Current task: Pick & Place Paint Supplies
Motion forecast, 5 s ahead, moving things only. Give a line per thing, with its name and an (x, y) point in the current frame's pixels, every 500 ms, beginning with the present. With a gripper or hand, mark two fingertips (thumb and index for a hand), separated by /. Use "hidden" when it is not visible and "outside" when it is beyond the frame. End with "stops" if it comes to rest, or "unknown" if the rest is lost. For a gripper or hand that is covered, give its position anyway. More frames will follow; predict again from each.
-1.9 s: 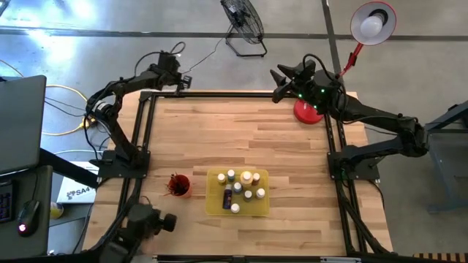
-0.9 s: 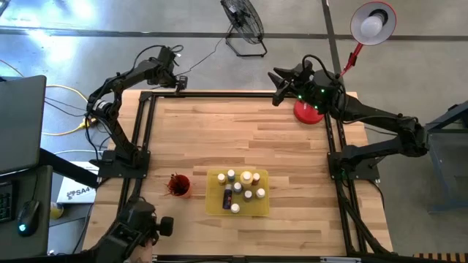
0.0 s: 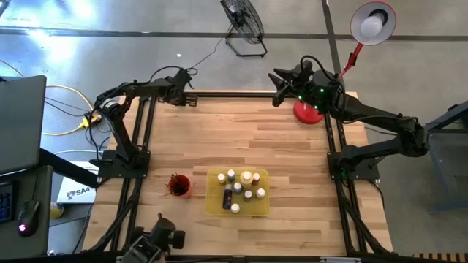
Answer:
thin black paintbrush: hidden hidden hidden hidden hidden (201, 101) (219, 103) stops
human hand on the left: (164, 259)/(160, 251) (157, 256)/(152, 249) (150, 254)/(145, 246) (155, 255)/(151, 247) (161, 255)/(157, 247) (168, 256)/(165, 248) (181, 258)/(179, 251) (185, 260)/(183, 253) (188, 260)/(187, 252) (193, 255)/(191, 248) (199, 251)/(196, 243)
robot's left gripper: (181, 101)/(181, 101) (165, 100)/(165, 100) (158, 96)/(158, 96) (156, 95)/(156, 95) (162, 95)/(162, 95) (192, 98)/(192, 98) (209, 99)/(209, 99) (212, 93)/(212, 93) (215, 99)/(215, 99) (217, 98)/(217, 98) (221, 98)/(221, 98)

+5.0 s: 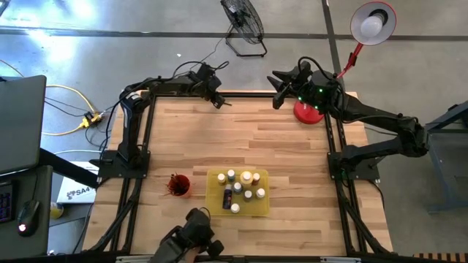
thin black paintbrush: (219, 102) (214, 106) (211, 110) stops
human hand on the left: (199, 251)/(196, 243) (198, 257)/(196, 249) (197, 261)/(195, 253) (177, 253)/(173, 240) (166, 247)/(162, 232) (165, 244)/(161, 229) (166, 241)/(161, 227) (166, 240)/(160, 226) (166, 241)/(160, 228) (165, 243)/(159, 231) (164, 245)/(158, 233)
robot's left gripper: (221, 98)/(221, 98) (218, 103)/(218, 103) (219, 112)/(219, 112) (209, 97)/(209, 97) (197, 101)/(197, 101) (197, 101)/(197, 101) (197, 100)/(195, 104) (199, 103)/(197, 107) (200, 104)/(198, 108) (198, 107)/(197, 111) (198, 110)/(198, 110)

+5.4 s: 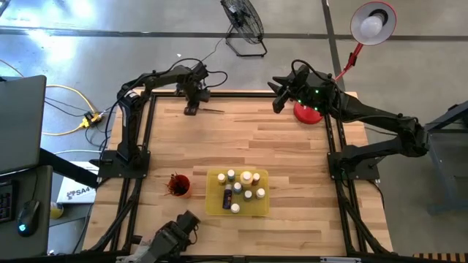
thin black paintbrush: (211, 110) (215, 101) (223, 95) (238, 95) (243, 97) (246, 93) (248, 88) (250, 85) (253, 88) (257, 88) (259, 85)
human hand on the left: (164, 246)/(158, 235) (176, 244)/(170, 233) (188, 245)/(184, 233) (199, 256)/(203, 245) (205, 260)/(209, 251) (207, 261)/(212, 252) (209, 261)/(214, 253) (210, 261)/(216, 252) (210, 259)/(218, 247) (197, 255)/(204, 239) outside
robot's left gripper: (196, 111)/(196, 111) (198, 95)/(198, 95) (211, 90)/(211, 90) (226, 89)/(226, 89) (231, 94)/(231, 94) (234, 93)/(234, 93) (235, 94)/(235, 94) (236, 94)/(236, 94) (240, 87)/(240, 88) (233, 74)/(232, 82) (214, 81)/(214, 88)
robot's right gripper: (268, 83)/(271, 79) (264, 89)/(267, 84) (250, 100)/(254, 91) (245, 107)/(249, 97) (247, 105)/(251, 95) (252, 106)/(256, 97) (254, 101)/(255, 99) (254, 101)/(254, 100) (255, 100)/(255, 100) (259, 93)/(259, 92) (263, 92)/(263, 92)

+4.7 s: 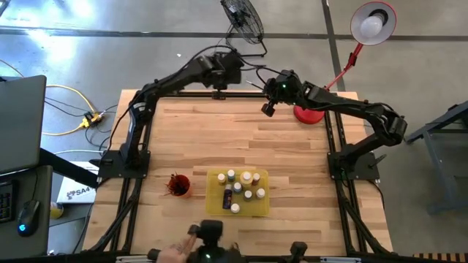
thin black paintbrush: (259, 87) (259, 84) (259, 81) (253, 78) (265, 60) (266, 65) (263, 67) (260, 66) (258, 67) (258, 67) (250, 66)
robot's left gripper: (223, 71)/(223, 79) (215, 80)/(216, 85) (208, 68)/(209, 74) (231, 70)/(232, 79) (237, 47)/(239, 56) (242, 48)/(242, 57) (252, 55)/(252, 64) (254, 57)/(253, 66) (259, 58)/(258, 67) (259, 57)/(258, 65) (259, 61)/(259, 61)
robot's right gripper: (262, 92)/(262, 92) (264, 91)/(264, 91) (268, 86)/(268, 86) (258, 85)/(258, 85) (269, 71)/(269, 71) (267, 71)/(268, 71) (261, 74)/(261, 74) stops

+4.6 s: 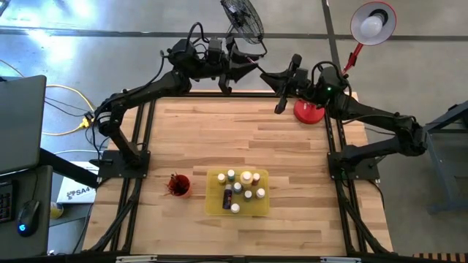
thin black paintbrush: (258, 67) (248, 65) (237, 63) (207, 93) (172, 132) (158, 149) (160, 151) (168, 148) (177, 144) (179, 153) (179, 166)
robot's left gripper: (259, 58)/(258, 64) (259, 61)/(258, 62) (242, 49)/(242, 49) (187, 86)/(186, 87) (158, 129)/(158, 130) (158, 141)/(158, 141) (159, 139)/(159, 139) (170, 126)/(170, 126) (180, 130)/(180, 131) (179, 151)/(179, 151) (179, 162)/(179, 163)
robot's right gripper: (260, 75)/(260, 75) (260, 76)/(260, 75) (270, 74)/(272, 69) (274, 73)/(278, 68) (257, 81)/(260, 77) (247, 91)/(250, 87) stops

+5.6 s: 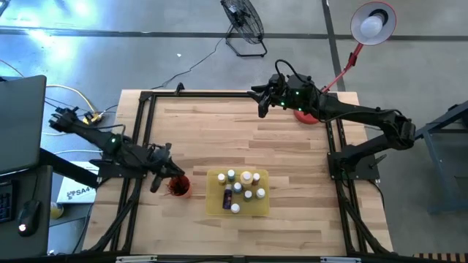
robot's left gripper: (185, 174)/(184, 175) (188, 179)/(188, 180) (190, 179)/(189, 184) (193, 162)/(192, 169) (186, 147)/(186, 155) (187, 148)/(187, 150) (194, 156)/(194, 156) (196, 149)/(196, 149) (230, 154)/(230, 154) (236, 172)/(236, 172) (225, 186)/(225, 186)
robot's right gripper: (248, 93)/(250, 89) (248, 93)/(250, 89) (248, 96)/(250, 92) (244, 100)/(246, 95) (261, 99)/(261, 98) (263, 122)/(263, 121) (263, 128)/(263, 128) (266, 137)/(266, 137) (294, 135)/(294, 135) (311, 128)/(311, 128) (310, 128)/(310, 127)

